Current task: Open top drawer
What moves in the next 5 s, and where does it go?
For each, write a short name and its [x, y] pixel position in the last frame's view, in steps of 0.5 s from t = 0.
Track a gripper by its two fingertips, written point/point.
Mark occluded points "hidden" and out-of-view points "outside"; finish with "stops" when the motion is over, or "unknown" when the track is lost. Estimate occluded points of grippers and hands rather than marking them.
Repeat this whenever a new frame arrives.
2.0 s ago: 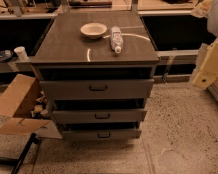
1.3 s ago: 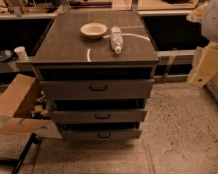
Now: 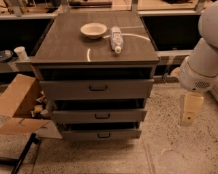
robot gripper: [185, 124]/[171, 74] [176, 122]/[159, 75] [164, 120]/[145, 78] [153, 119]/[135, 80] [149, 118]/[130, 80] [142, 112]/[126, 76] [136, 108]/[122, 75] [132, 107]/[121, 78] [127, 102]/[120, 80] [125, 97]/[121, 81] [125, 95]/[122, 81]

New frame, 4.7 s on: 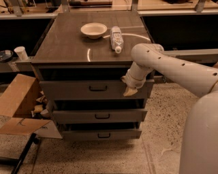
grey drawer with black handle: [97, 84] [97, 84] [97, 86] [97, 86] [97, 87] [96, 89] [96, 89] [96, 90] [96, 91] [96, 93] [96, 97]
robot gripper: [125, 95]/[122, 81] [125, 95]/[122, 81] [125, 93]/[122, 83] [125, 94]/[121, 84] [125, 94]/[121, 85] [130, 105]/[121, 85] [134, 109]/[121, 81] [136, 112]/[122, 81] [140, 118]/[123, 87] [136, 120]/[125, 93] [133, 114]/[127, 100]

